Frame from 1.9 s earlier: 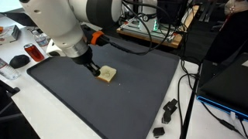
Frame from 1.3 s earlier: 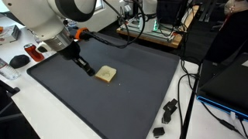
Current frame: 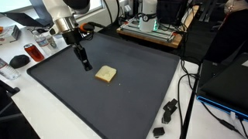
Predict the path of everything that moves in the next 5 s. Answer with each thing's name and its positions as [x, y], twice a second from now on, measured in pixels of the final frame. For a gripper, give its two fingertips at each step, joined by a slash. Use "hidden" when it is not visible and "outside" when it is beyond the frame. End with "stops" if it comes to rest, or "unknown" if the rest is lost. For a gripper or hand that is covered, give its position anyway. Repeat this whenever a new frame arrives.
gripper: [86, 66]/[87, 67] [91, 61]/[92, 61] [94, 55]/[95, 56] [102, 53]/[104, 53] [104, 49]/[106, 50] [105, 44]/[108, 46] [105, 44]/[108, 46] [106, 52]/[109, 54] [105, 59]/[107, 61] [103, 65]/[105, 67] [104, 68]/[105, 70]

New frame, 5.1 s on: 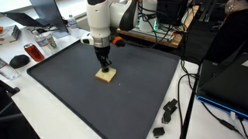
gripper: [104, 68]/[105, 70] [104, 68]/[105, 70] [103, 68]/[105, 70] [103, 68]/[105, 70] [103, 68]/[105, 69] [102, 64]/[104, 66] [101, 61]/[103, 63] [102, 59]/[103, 62] [107, 54]/[109, 57] [111, 57]/[112, 60] [111, 66]/[112, 69]

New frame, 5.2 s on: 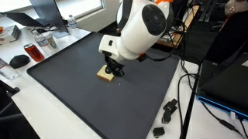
gripper: [108, 68]/[109, 71] [103, 67]/[105, 70] [101, 69]/[103, 72] [96, 73]/[98, 75] [93, 75]/[95, 76] [87, 78]/[89, 79] [86, 79]/[87, 80] [86, 74]/[87, 75] [92, 68]/[93, 68] [94, 63]/[95, 63] [95, 59]/[96, 59]

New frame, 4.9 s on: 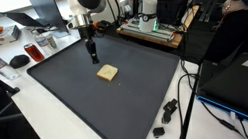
gripper: [94, 60]/[95, 60] [97, 58]/[98, 58] [99, 57]/[100, 58] [101, 56]/[102, 56] [103, 55]/[105, 56] [112, 54]/[114, 55] [121, 54]/[124, 55] [117, 46]/[119, 48] [110, 48]/[112, 50] [110, 54]/[112, 56] [111, 61]/[113, 62]

